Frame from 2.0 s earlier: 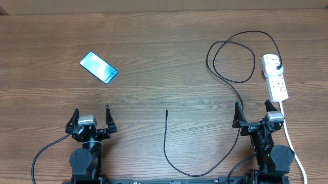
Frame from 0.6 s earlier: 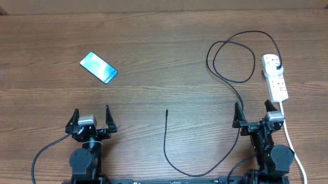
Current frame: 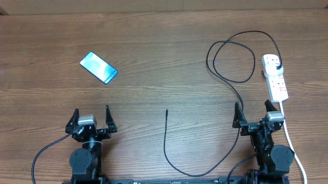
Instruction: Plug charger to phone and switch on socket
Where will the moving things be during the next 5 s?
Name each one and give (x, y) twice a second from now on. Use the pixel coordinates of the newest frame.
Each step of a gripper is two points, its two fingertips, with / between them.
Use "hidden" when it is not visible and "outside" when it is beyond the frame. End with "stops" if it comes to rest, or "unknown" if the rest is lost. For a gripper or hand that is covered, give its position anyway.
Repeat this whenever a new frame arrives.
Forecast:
robot's left gripper: (78, 110)/(107, 106) (78, 110)/(107, 106) (78, 110)/(107, 106) (78, 110)/(107, 106) (78, 110)/(107, 106) (78, 110)/(107, 106) (78, 110)/(107, 106) (79, 110)/(107, 106) (78, 110)/(106, 106) (71, 102)/(102, 98) (66, 79)/(98, 75)

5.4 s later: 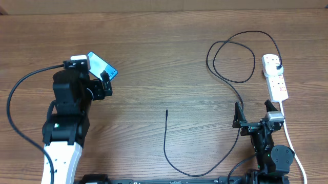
robot's left gripper: (75, 77)/(104, 74) (74, 83)/(100, 73) (66, 69)/(90, 53) (71, 67)/(94, 51) (74, 64)/(93, 47) (83, 74)/(99, 56) (84, 67)/(100, 51) (84, 68)/(100, 52) (88, 72)/(103, 56) (93, 76)/(108, 61) (94, 77)/(108, 62)

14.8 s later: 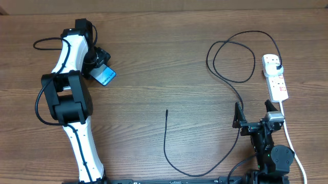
blue-screen smartphone: (97, 70) (97, 70) (97, 70) (97, 70) (97, 70) (97, 70) (97, 70) (96, 71) (97, 64) (106, 60) (122, 58)
robot's left gripper: (91, 78)/(104, 64) (91, 78)/(104, 64) (91, 78)/(104, 64) (92, 77)/(103, 65) (92, 77)/(103, 65) (92, 76)/(103, 65) (92, 77)/(103, 65) (91, 77)/(103, 65) (91, 68)/(102, 57) (99, 65)/(111, 53) (120, 63)/(132, 53)

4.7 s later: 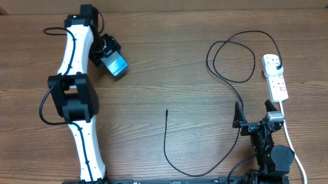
blue-screen smartphone: (111, 58) (130, 57) (146, 56) (158, 53) (163, 50) stops
robot's left gripper: (107, 64)/(119, 53) (128, 63)/(141, 52) (145, 62)/(155, 48) (157, 58)/(163, 41) (162, 54)/(165, 35) stops

